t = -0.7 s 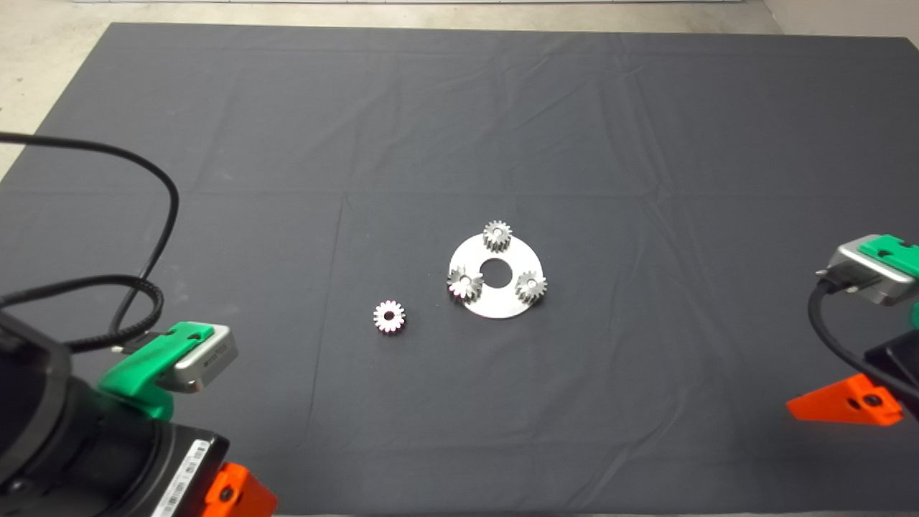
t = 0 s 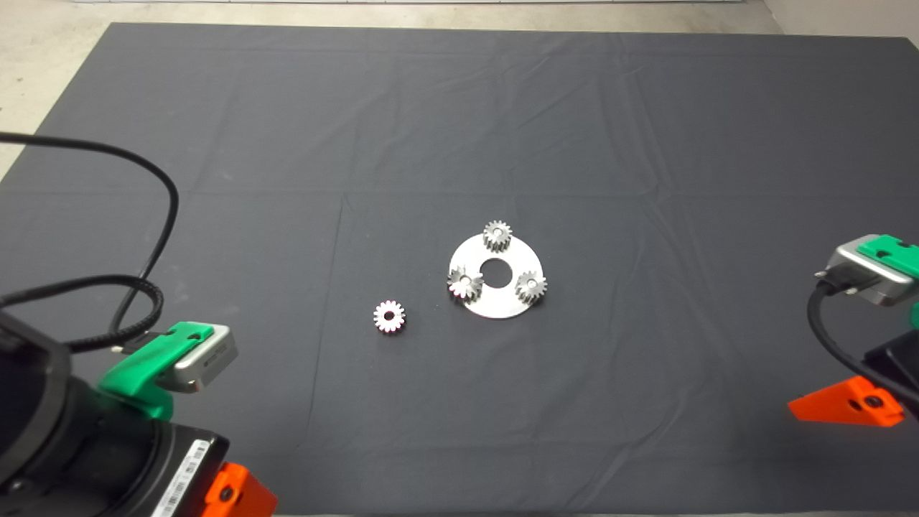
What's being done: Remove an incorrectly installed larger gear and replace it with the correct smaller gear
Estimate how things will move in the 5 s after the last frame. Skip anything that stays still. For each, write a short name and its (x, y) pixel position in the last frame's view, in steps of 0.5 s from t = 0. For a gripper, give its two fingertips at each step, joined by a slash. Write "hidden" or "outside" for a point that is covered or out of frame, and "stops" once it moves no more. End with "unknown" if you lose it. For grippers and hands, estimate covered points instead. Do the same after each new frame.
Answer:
right gripper with orange fingers: (788, 406)/(793, 401) (709, 378)/(714, 371) (630, 349)/(636, 342) (571, 338)/(587, 318) (512, 327)/(539, 294) (468, 315)/(502, 274) (444, 308)/(481, 267) stops

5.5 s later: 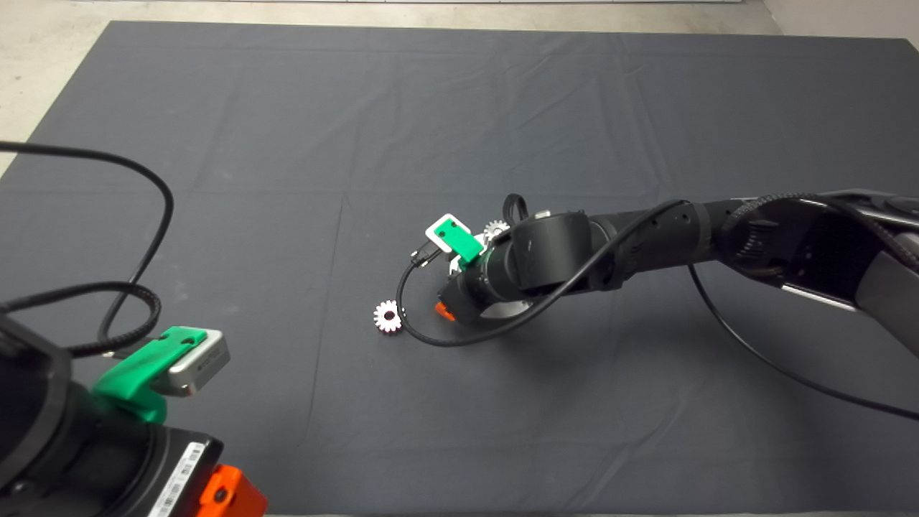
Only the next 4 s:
larger silver gear: hidden hidden hidden hidden hidden hidden hidden (478, 266) (513, 250)
right gripper with orange fingers: (441, 306)/(478, 269) (447, 302)/(478, 270) (451, 299)/(476, 272) (454, 296)/(474, 273) (454, 296)/(474, 273) (455, 296)/(475, 273) (453, 292)/(473, 268) (469, 279)/(489, 255) (503, 264)/(523, 240)

